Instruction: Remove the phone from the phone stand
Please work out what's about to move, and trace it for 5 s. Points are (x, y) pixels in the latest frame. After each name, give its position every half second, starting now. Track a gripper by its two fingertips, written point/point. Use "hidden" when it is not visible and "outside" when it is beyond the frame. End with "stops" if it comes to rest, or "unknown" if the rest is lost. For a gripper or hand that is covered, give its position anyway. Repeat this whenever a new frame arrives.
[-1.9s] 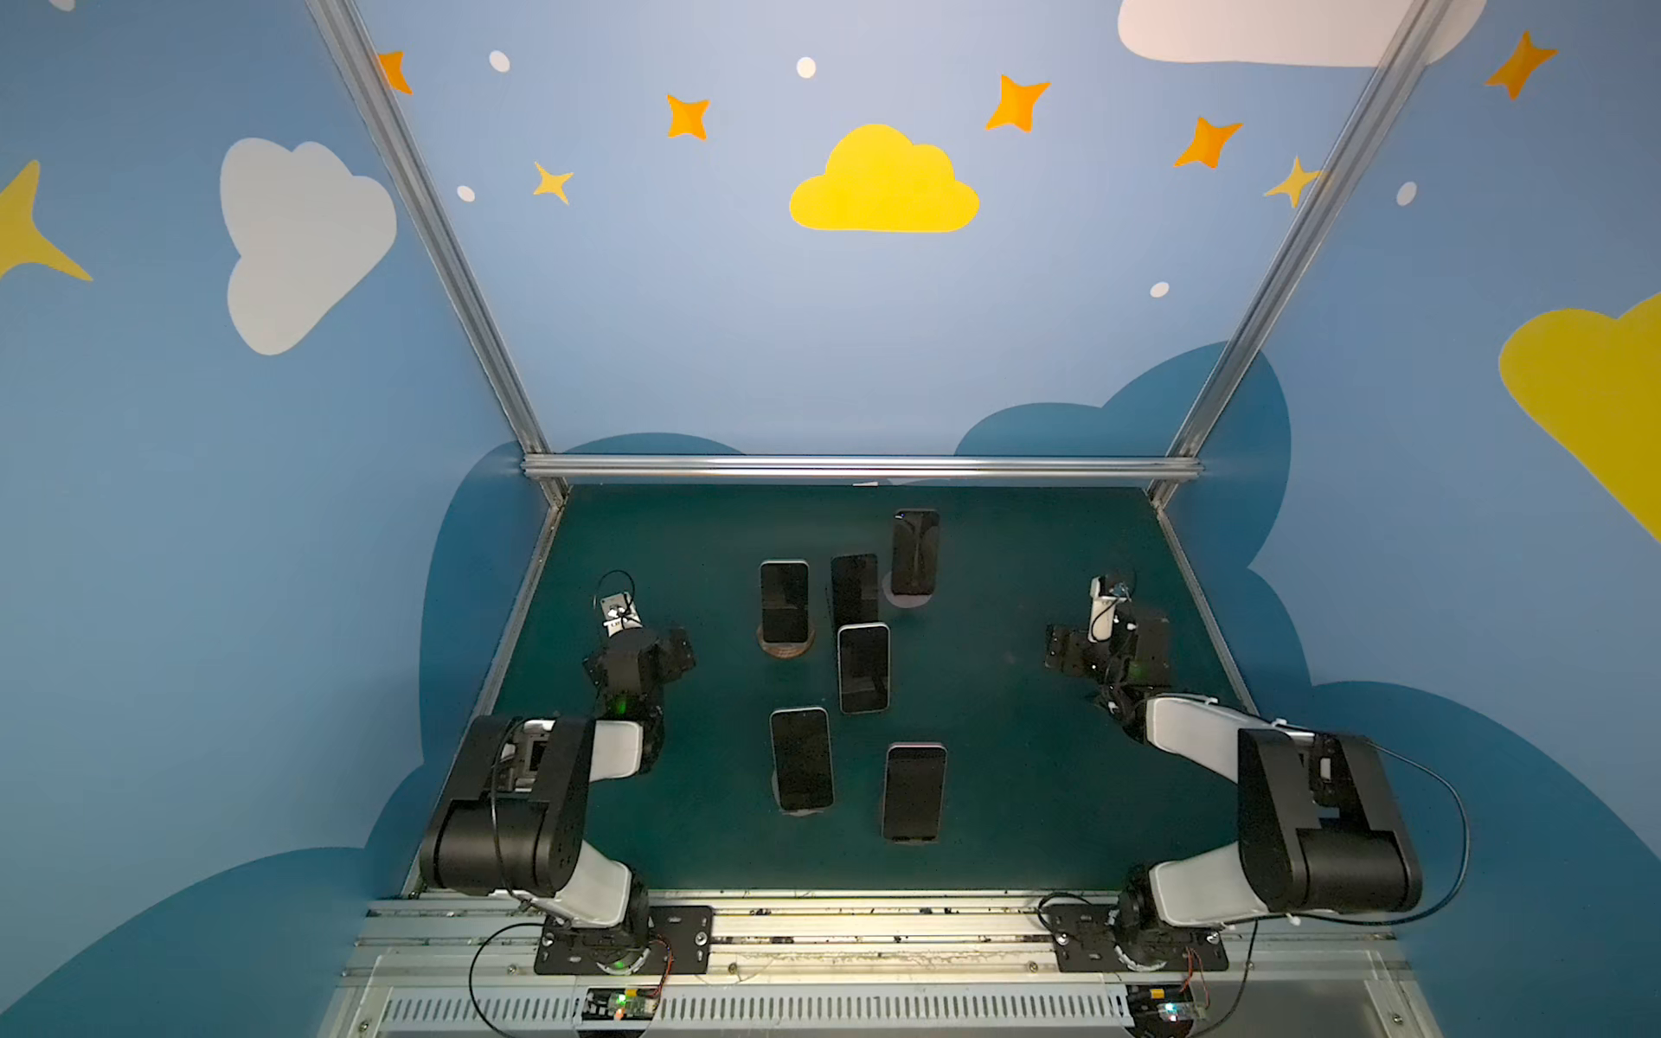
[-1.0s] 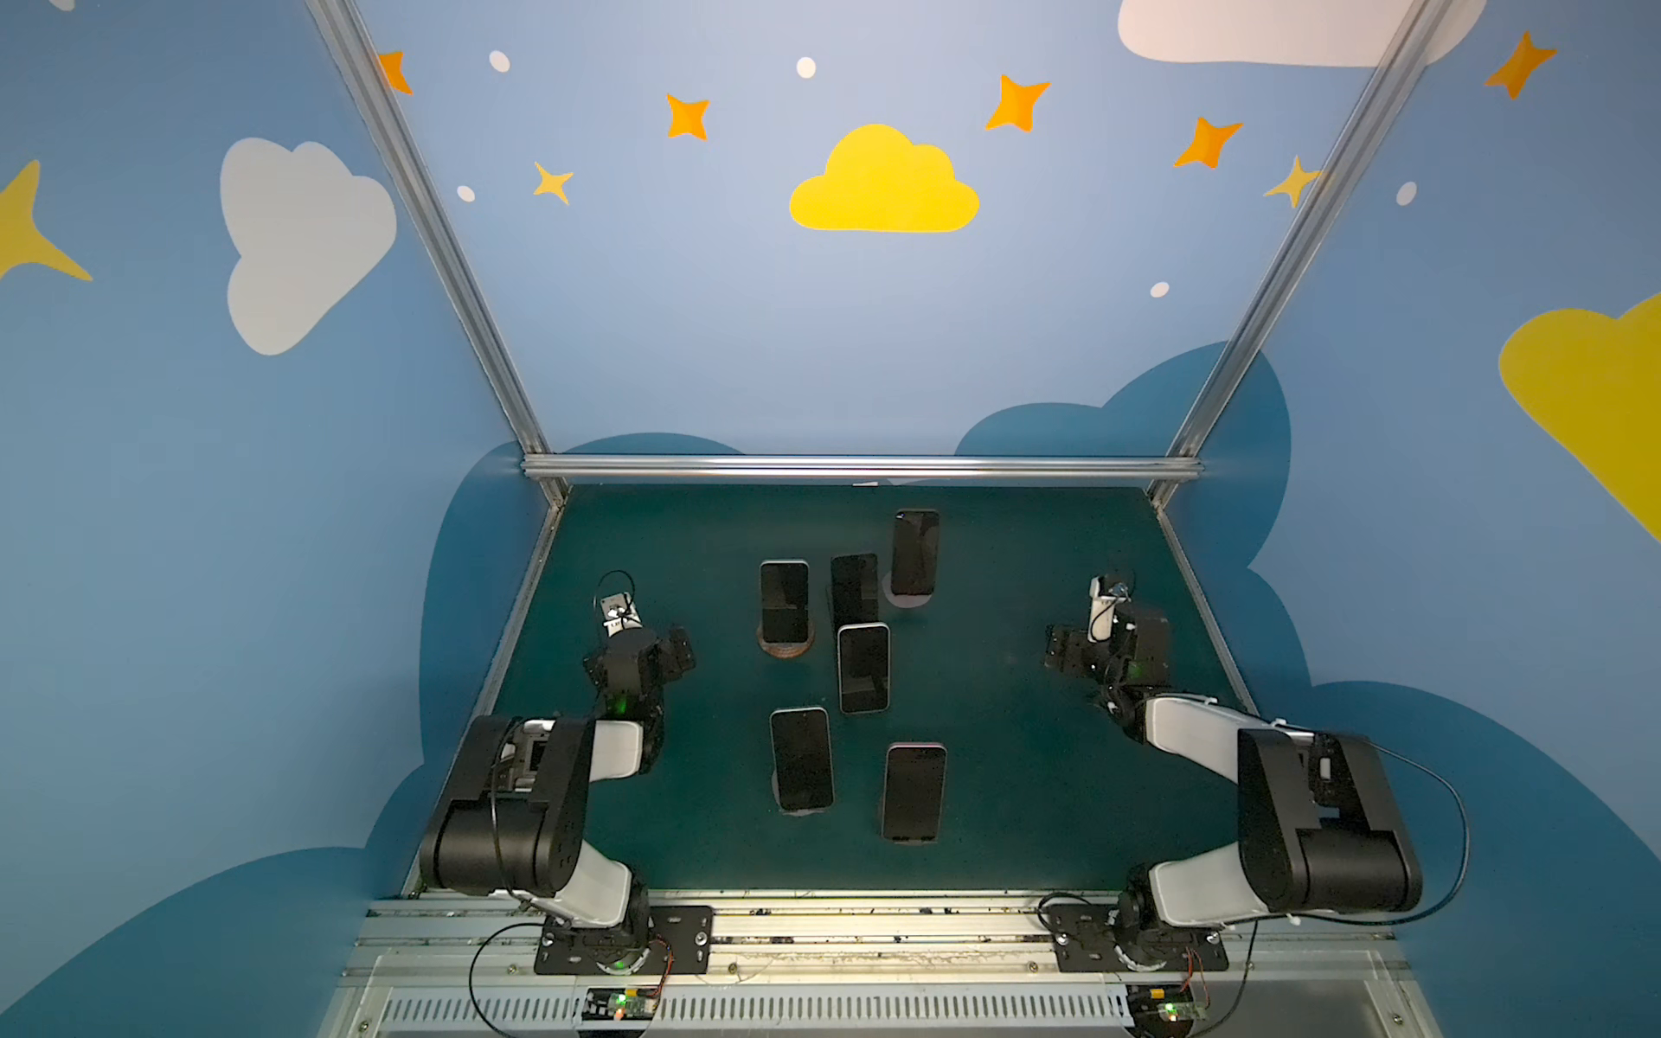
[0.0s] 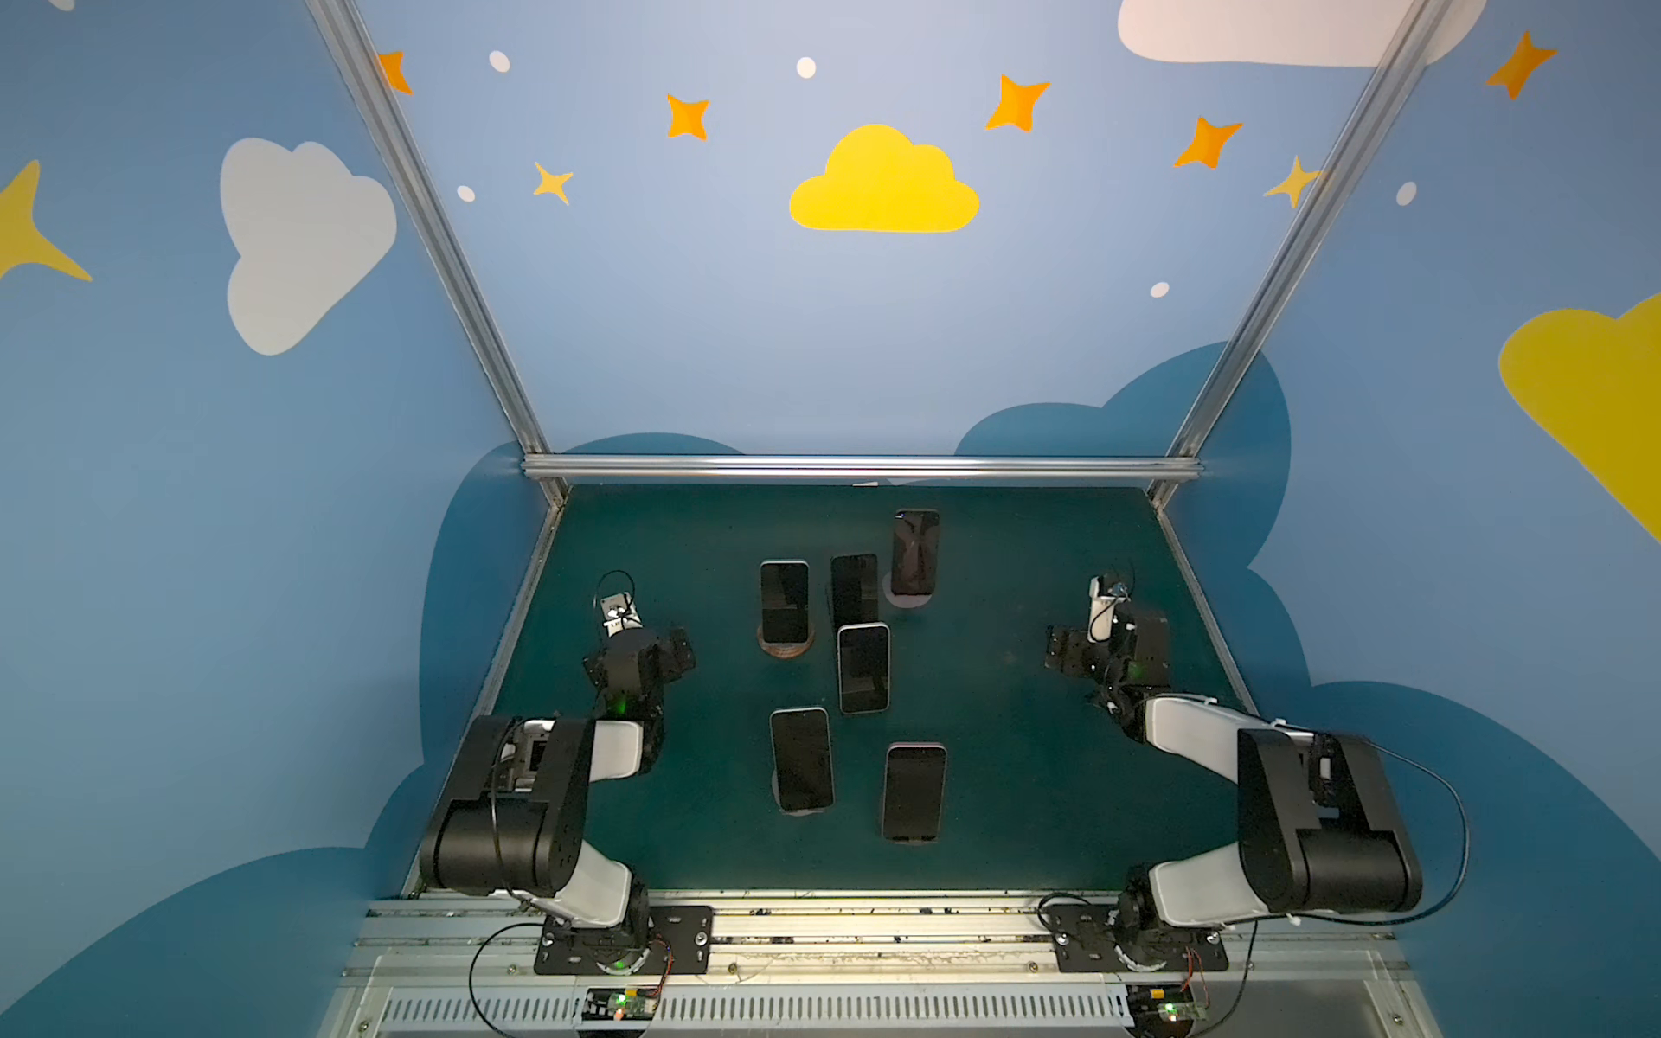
left gripper: (649, 636)/(680, 628) (649, 636)/(680, 628) (649, 636)/(680, 628) (613, 522)/(647, 562) (603, 545)/(638, 581) (640, 555)/(671, 592) (648, 554)/(678, 592) stops
right gripper: (1046, 662)/(1051, 628) (1046, 662)/(1051, 628) (1046, 662)/(1051, 628) (1044, 623)/(1054, 584) (1052, 655)/(1067, 612) (1010, 738)/(1018, 692) (950, 758)/(981, 729) (890, 778)/(945, 766) (887, 774)/(946, 766) stops

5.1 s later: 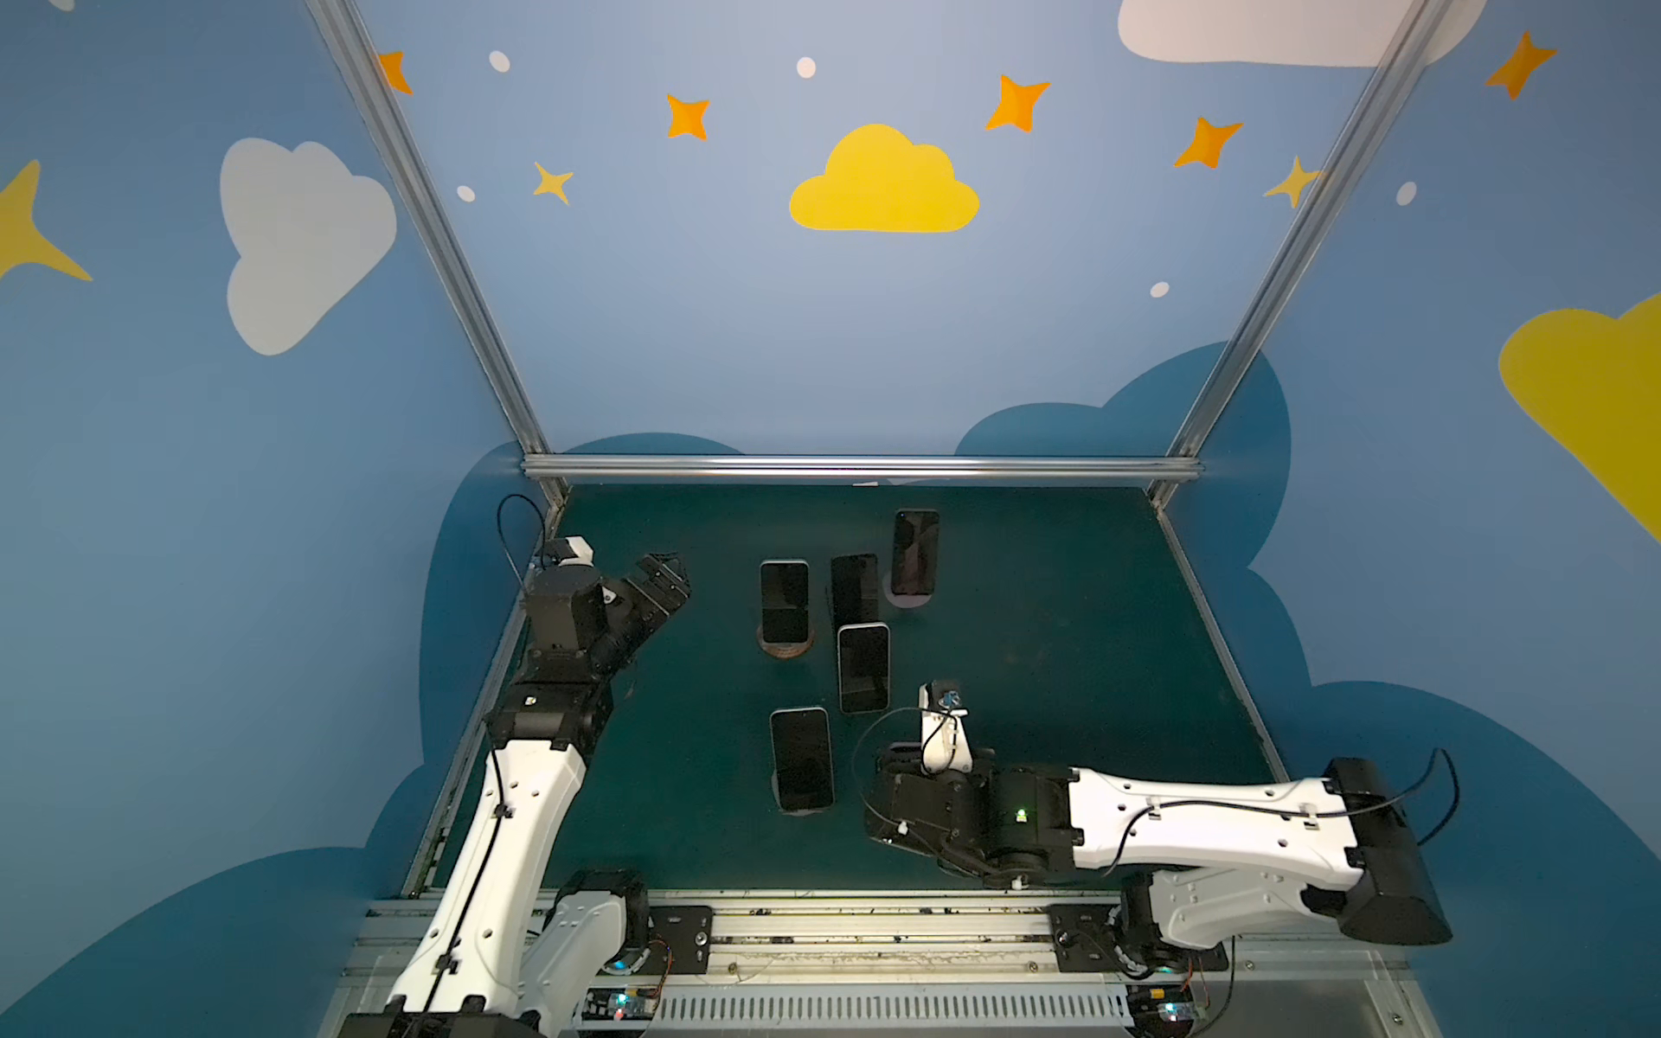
black smartphone: (914, 791) (914, 791) (914, 791) (914, 791) (914, 791) (914, 791) (916, 789) (924, 784) (941, 777) (964, 764) (993, 733)
right gripper: (877, 768)/(950, 768) (877, 768)/(950, 768) (877, 768)/(950, 768) (881, 768)/(949, 768) (884, 768)/(945, 768) (885, 768)/(945, 768) (888, 766)/(947, 766) (895, 758)/(955, 758) (913, 751)/(972, 751) (935, 738)/(994, 738) (967, 707)/(1022, 707)

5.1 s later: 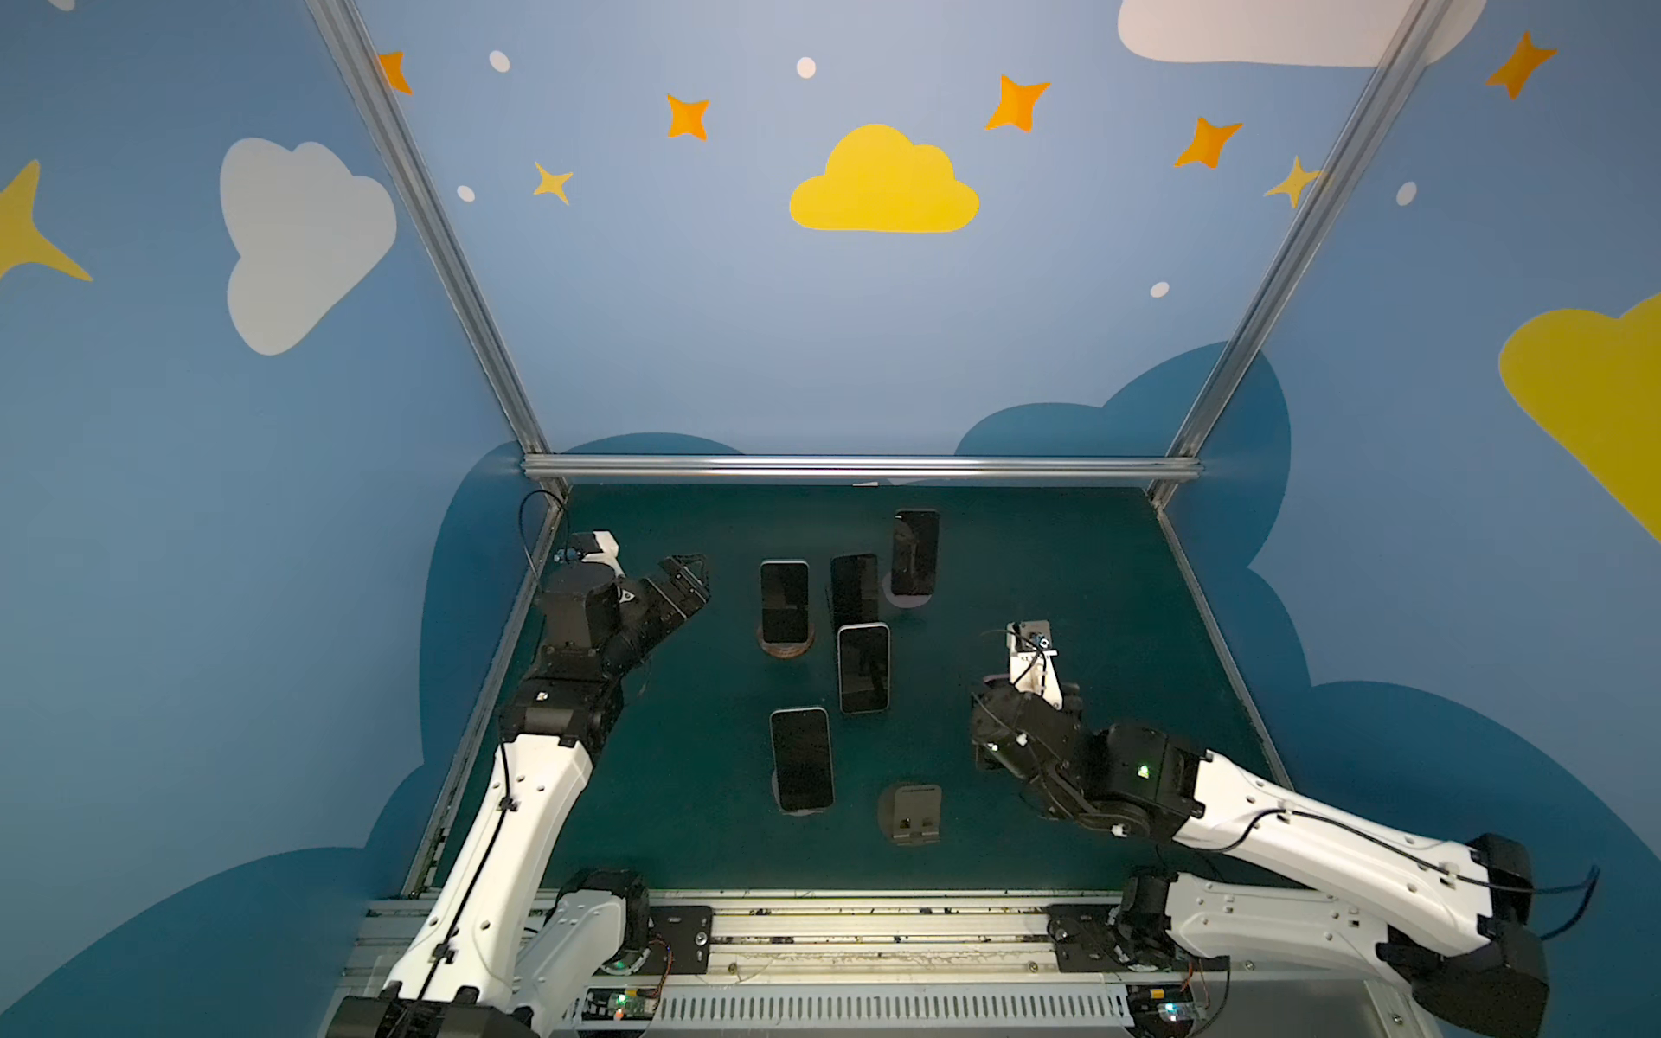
black smartphone: (999, 727) (1004, 695) (1012, 682) (1009, 669) stops
left gripper: (683, 555)/(709, 594) (683, 555)/(709, 594) (683, 555)/(709, 594) (683, 555)/(709, 594) (683, 555)/(709, 594) (683, 555)/(709, 594) (683, 555)/(709, 594) (683, 555)/(709, 594) (686, 555)/(712, 594) (691, 557)/(715, 597) (715, 615)/(738, 665)
right gripper: (973, 701)/(1028, 701) (981, 667)/(1030, 667) (988, 651)/(1035, 651) (986, 639)/(1033, 639) (984, 618)/(1030, 618) (985, 622)/(1032, 622) (983, 620)/(1031, 620) (978, 620)/(1038, 620) (985, 586)/(1054, 589) (988, 649)/(1018, 615) (1002, 709)/(1007, 654)

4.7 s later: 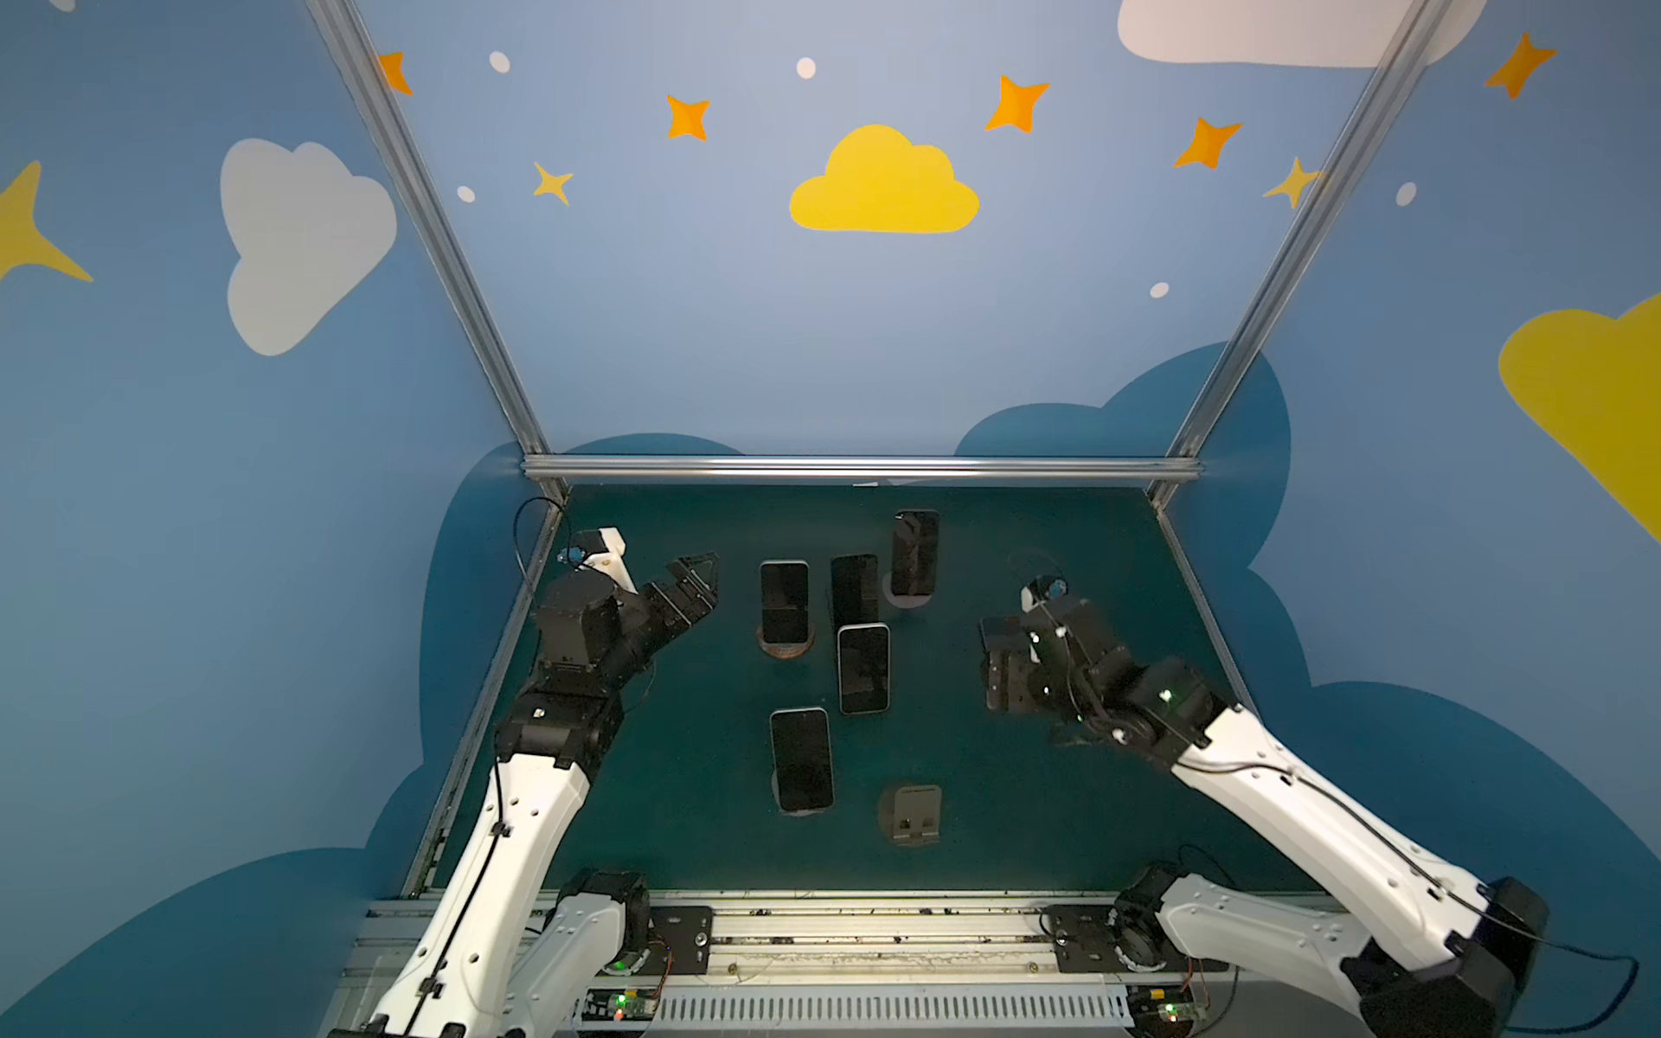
left gripper: (693, 558)/(716, 599) (729, 654)/(753, 708) (864, 791)/(906, 804) (897, 804)/(933, 815) (919, 814)/(952, 821) (895, 809)/(937, 815) (895, 802)/(935, 812) (897, 797)/(933, 810) (903, 795)/(929, 810) (833, 720)/(858, 735) (721, 614)/(743, 628)
right gripper: (986, 706)/(989, 646) (1012, 711)/(1020, 659) (1051, 688)/(1062, 636) (1054, 689)/(1064, 639) (1055, 690)/(1066, 641) (1051, 690)/(1061, 641) (1048, 687)/(1058, 638) (1046, 684)/(1056, 635) stops

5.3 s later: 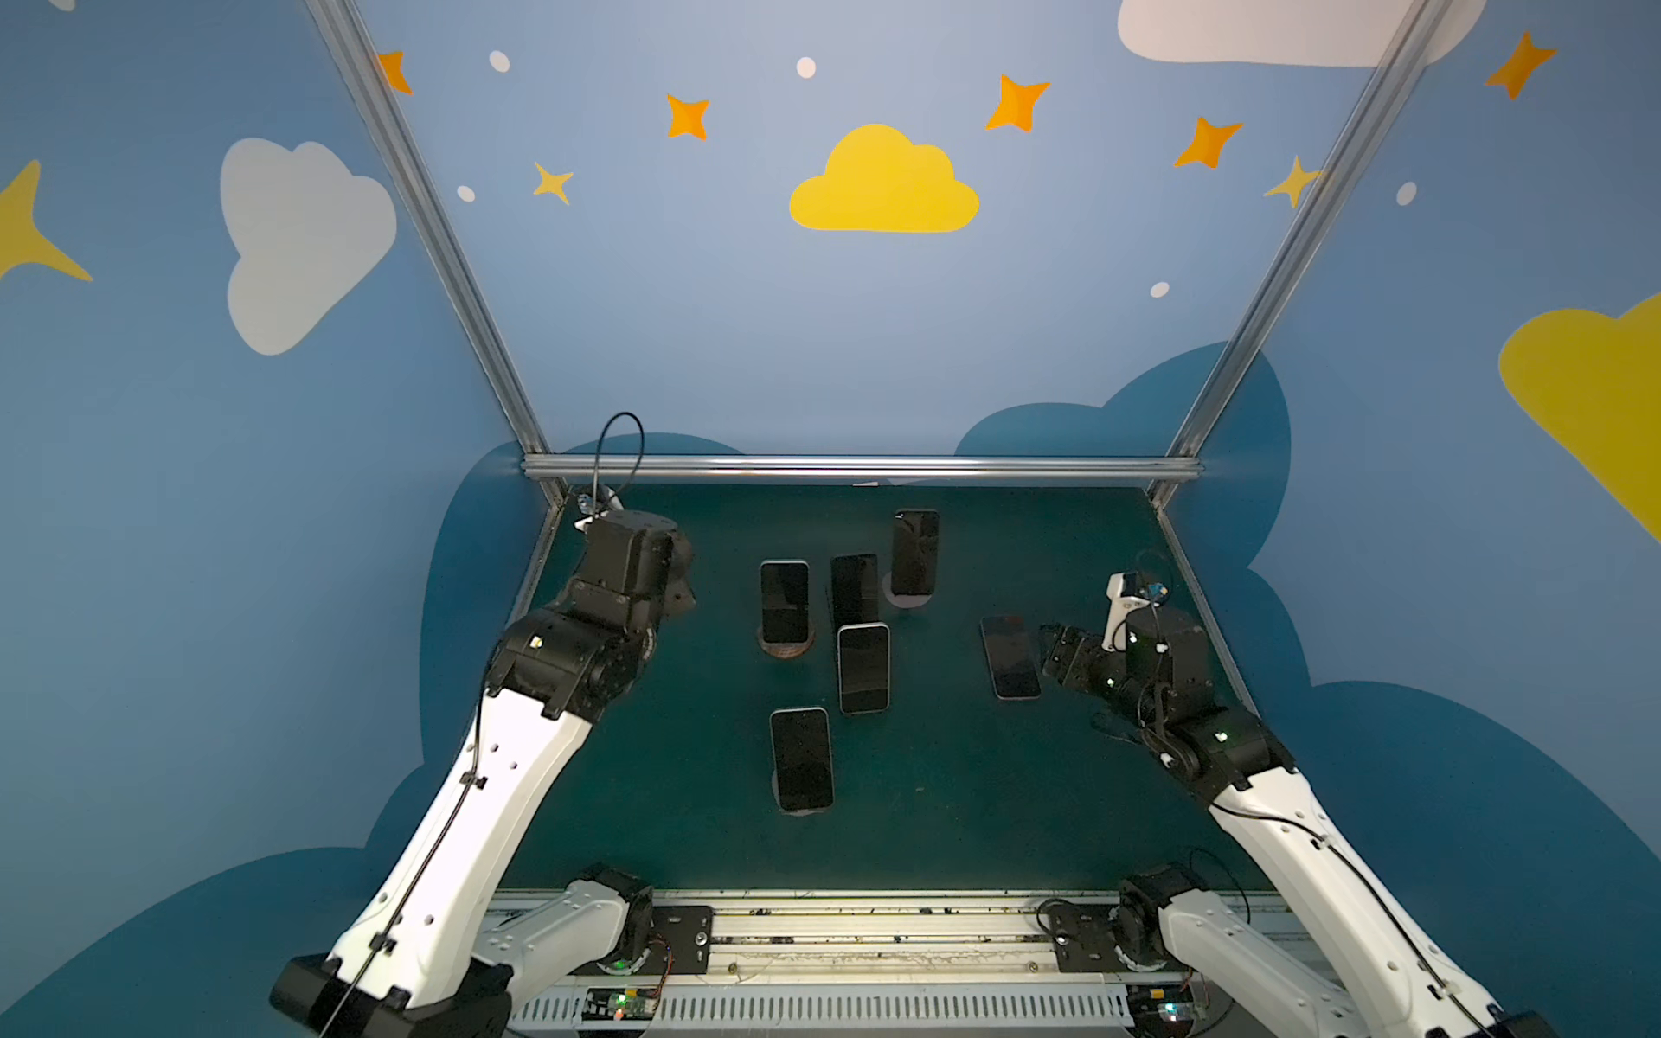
dark grey phone stand: (670, 581) (656, 559) (678, 563) (701, 566) stops
left gripper: (662, 558)/(683, 571) (648, 541)/(667, 550) (670, 546)/(691, 550) (693, 550)/(715, 550) (701, 542)/(732, 537) (656, 508)/(691, 511) (648, 526)/(679, 565) (662, 519)/(691, 561) (662, 520)/(694, 563) (647, 524)/(678, 563) (641, 522)/(675, 561)
right gripper: (1041, 672)/(1051, 625) (1031, 661)/(1044, 615) (1021, 658)/(1034, 613) (1011, 655)/(1025, 611) (1004, 654)/(1017, 610) (989, 658)/(995, 610) (943, 694)/(931, 641) (895, 724)/(891, 668) (848, 740)/(889, 708) (781, 740)/(842, 721) (766, 740)/(836, 726)

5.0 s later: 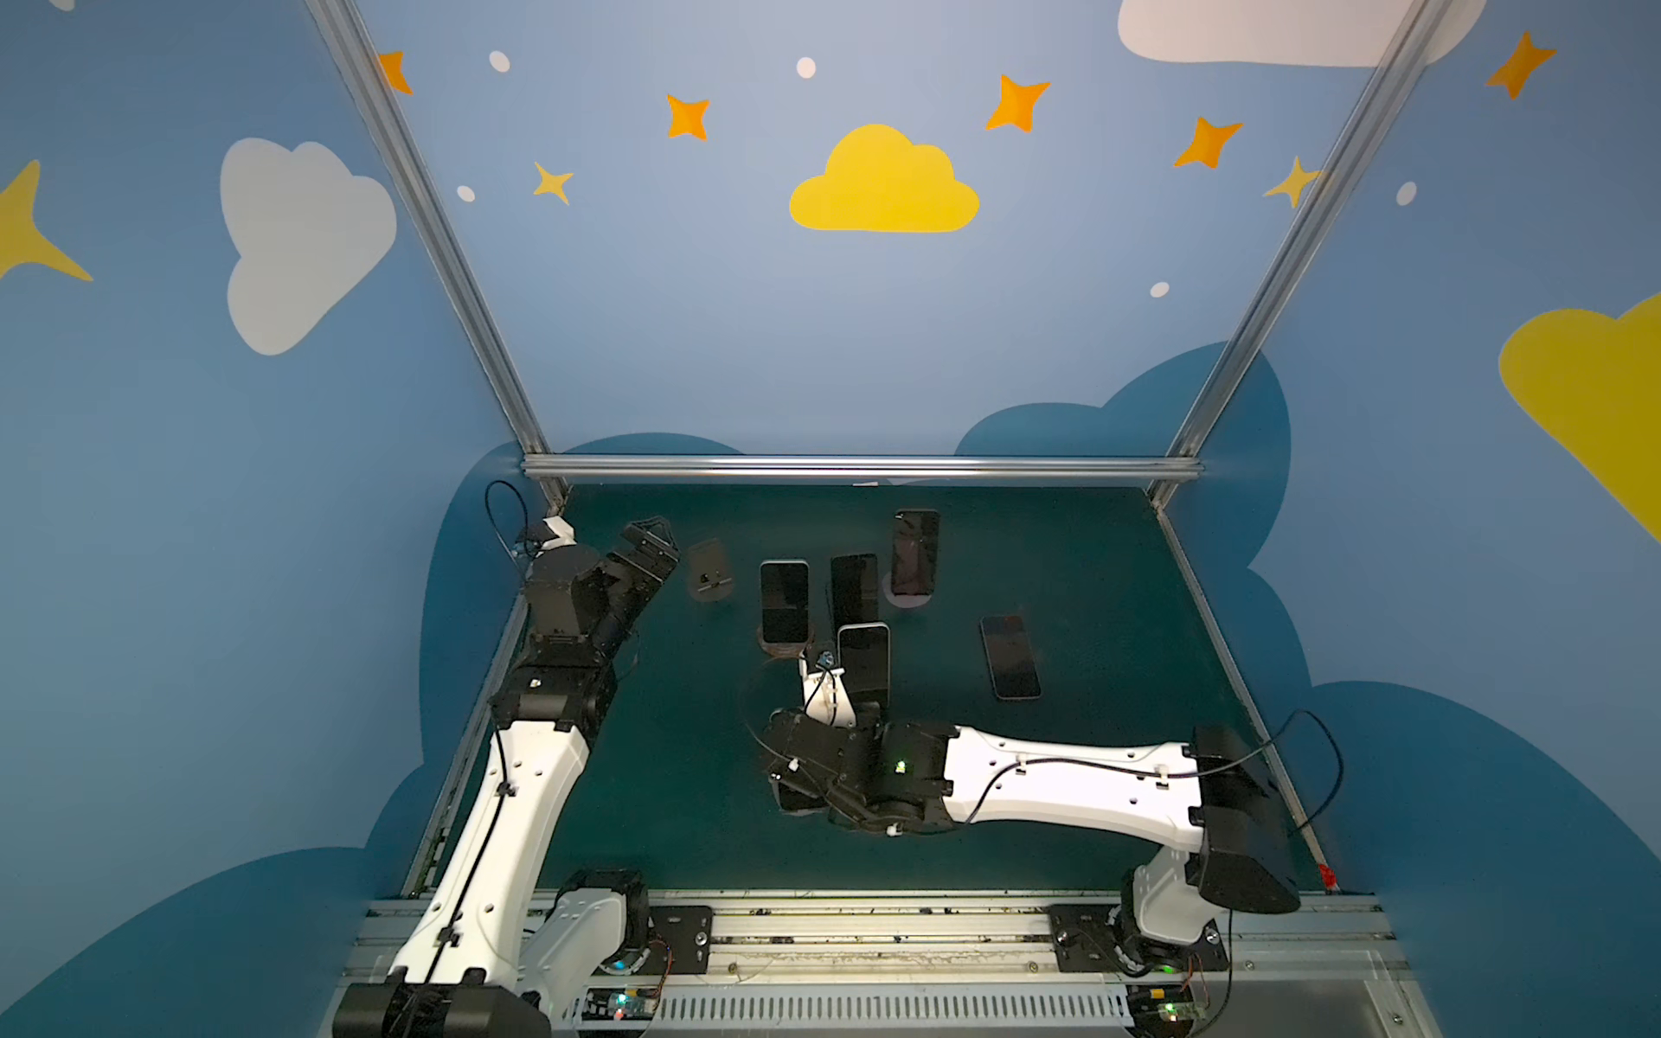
black smartphone: (802, 758) (802, 758) (802, 758) hidden hidden hidden hidden hidden (802, 750) (825, 742) (867, 734)
right gripper: (766, 740)/(836, 727) (763, 739)/(836, 729) (763, 737)/(836, 729) (764, 737)/(835, 729) (767, 736)/(833, 729) (770, 735)/(831, 729) (771, 734)/(830, 729) (771, 732)/(830, 727) (771, 721)/(830, 716) (794, 714)/(854, 708) (836, 706)/(895, 701)

